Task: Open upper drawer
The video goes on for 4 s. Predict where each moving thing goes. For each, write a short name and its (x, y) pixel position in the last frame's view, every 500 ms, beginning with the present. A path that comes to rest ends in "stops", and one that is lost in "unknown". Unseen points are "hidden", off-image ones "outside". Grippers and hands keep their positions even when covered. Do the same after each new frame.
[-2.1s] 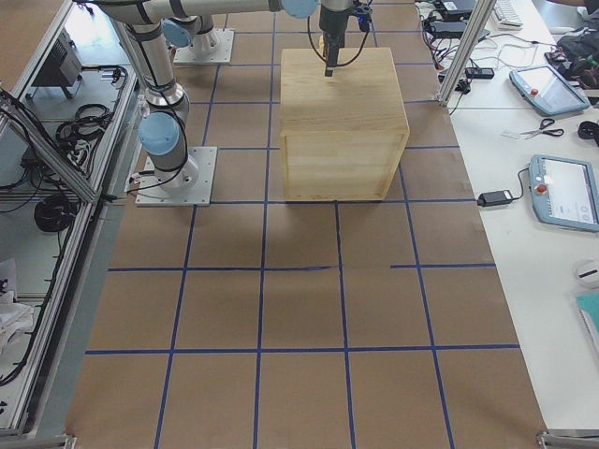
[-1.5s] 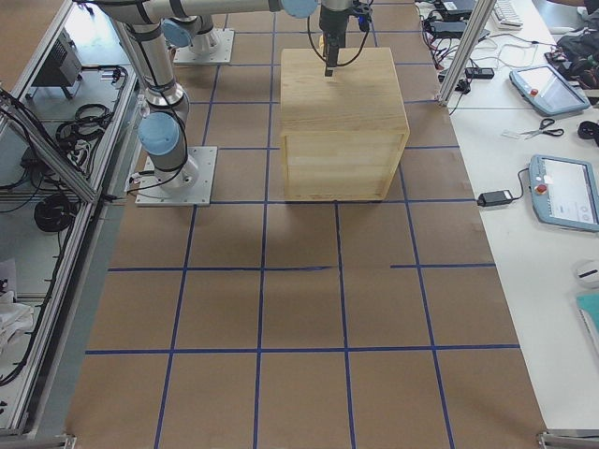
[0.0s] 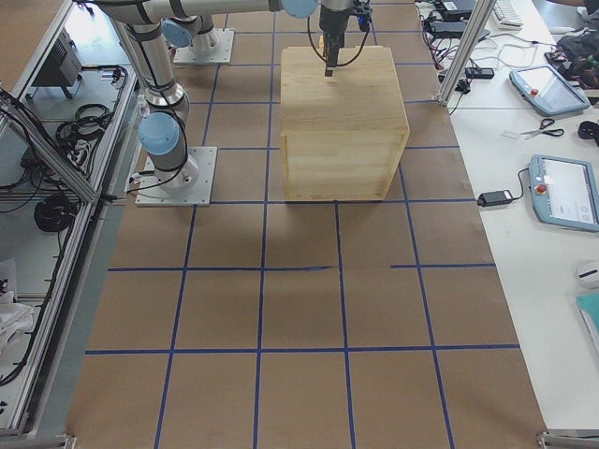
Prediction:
wooden upper drawer: (339, 94) (338, 88) (338, 83) (338, 77) (337, 71) (336, 65) (336, 60) stops

